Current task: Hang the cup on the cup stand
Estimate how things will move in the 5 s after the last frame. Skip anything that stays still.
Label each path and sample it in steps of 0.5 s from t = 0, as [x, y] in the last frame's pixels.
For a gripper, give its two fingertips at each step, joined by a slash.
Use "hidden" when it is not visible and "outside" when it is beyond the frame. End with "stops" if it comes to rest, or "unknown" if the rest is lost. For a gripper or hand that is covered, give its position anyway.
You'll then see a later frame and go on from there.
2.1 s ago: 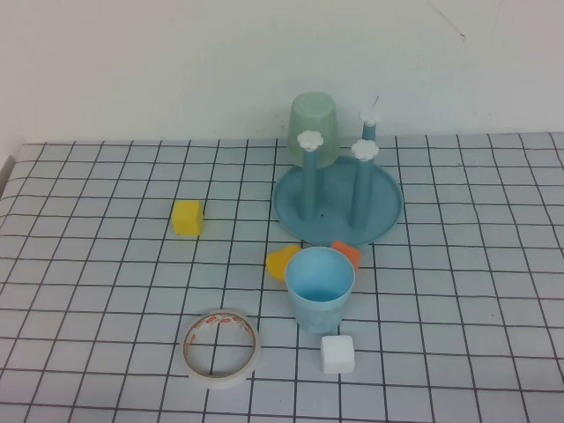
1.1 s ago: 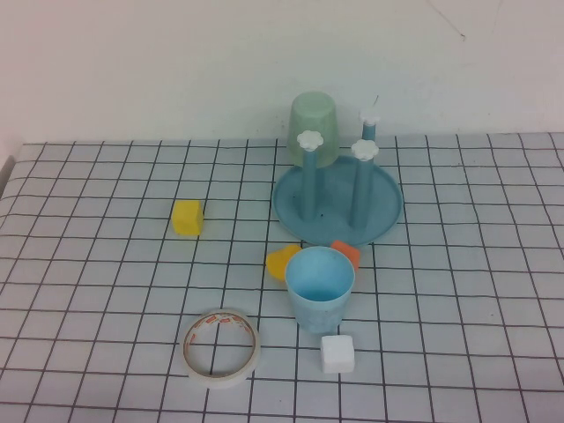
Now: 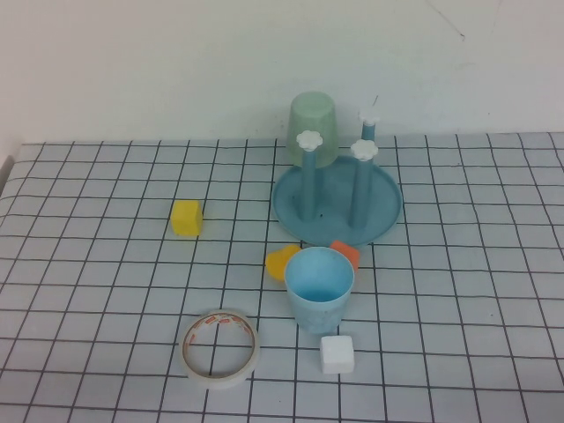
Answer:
light blue cup: [320, 289] [320, 289] [320, 289] [320, 289] [320, 289] [320, 282] [313, 240] [292, 159] [254, 85] [239, 74] [243, 89]
robot's left gripper: outside [28, 293]/[28, 293] [167, 268]/[167, 268] [267, 237]/[302, 262] [288, 254]/[323, 273] [296, 268]/[302, 272] [297, 183]/[298, 183] [244, 100]/[245, 101] [201, 24]/[202, 25] [189, 34]/[190, 34] [198, 60]/[199, 61]
robot's right gripper: outside outside outside outside outside outside outside outside [557, 368]/[557, 368] [455, 173]/[447, 220] [368, 13]/[367, 79]

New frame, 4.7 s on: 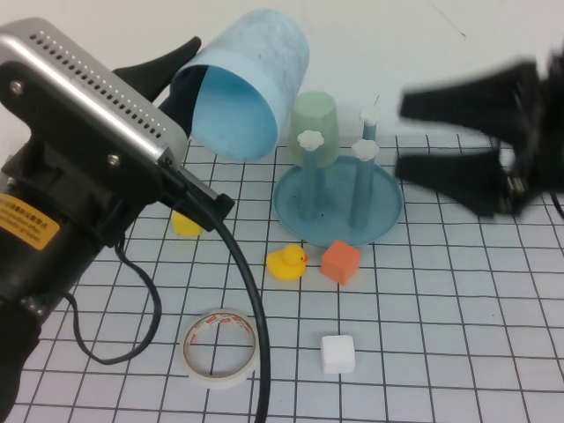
light blue cup: [242, 85] [244, 92] [245, 94] [247, 96] [247, 88] [255, 87] [270, 105] [272, 106] [274, 108] [282, 83] [299, 46]
robot's left gripper: [197, 54]/[198, 55] [198, 60]/[199, 61] [198, 60]/[199, 61] [198, 60]/[199, 61] [203, 60]/[204, 61] [212, 54]/[213, 55] [238, 71]/[239, 72] [238, 69]/[239, 70] [223, 56]/[255, 82] [202, 90]/[263, 138] [172, 216]/[204, 243]
robot's right gripper: [398, 102]/[395, 158] [341, 29]/[346, 90] [350, 21]/[360, 80] [340, 35]/[351, 98] [278, 15]/[298, 87] [275, 22]/[293, 97] [271, 34]/[289, 107] [271, 40]/[287, 104] [271, 41]/[287, 103] [276, 36]/[300, 84] outside

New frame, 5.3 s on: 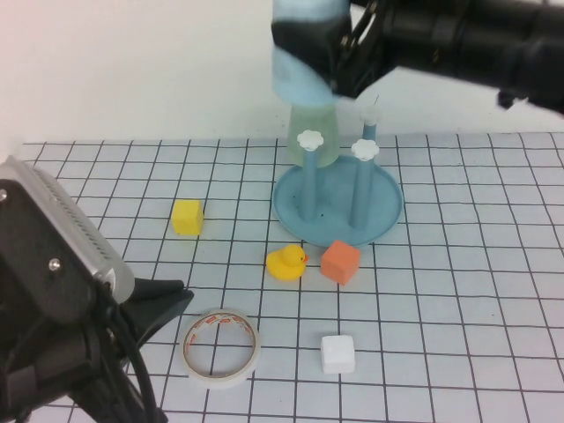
light blue cup: [308, 49] [305, 100] [311, 104] [313, 118] [307, 168] [313, 169] stops
robot's left gripper: [184, 294]/[185, 296] [176, 307]/[176, 307] [164, 310]/[164, 311] [163, 310]/[163, 310] [158, 309]/[158, 309] outside outside stops
robot's right gripper: [278, 32]/outside [273, 94]/[307, 59] [278, 98]/[314, 72] [282, 94]/[325, 68] [295, 62]/[314, 58] outside outside outside outside outside outside

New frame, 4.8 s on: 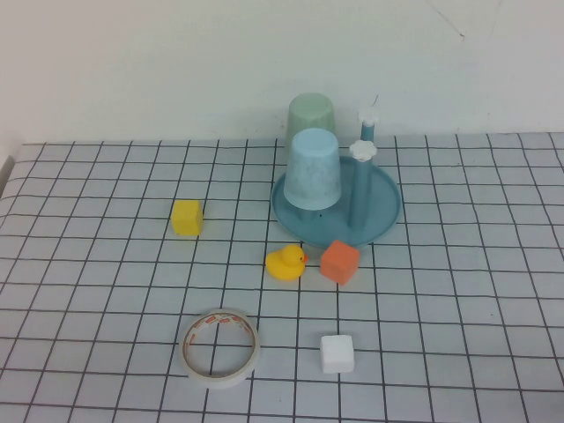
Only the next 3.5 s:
robot's left gripper: outside outside outside outside [1, 381]/[1, 381] outside outside outside

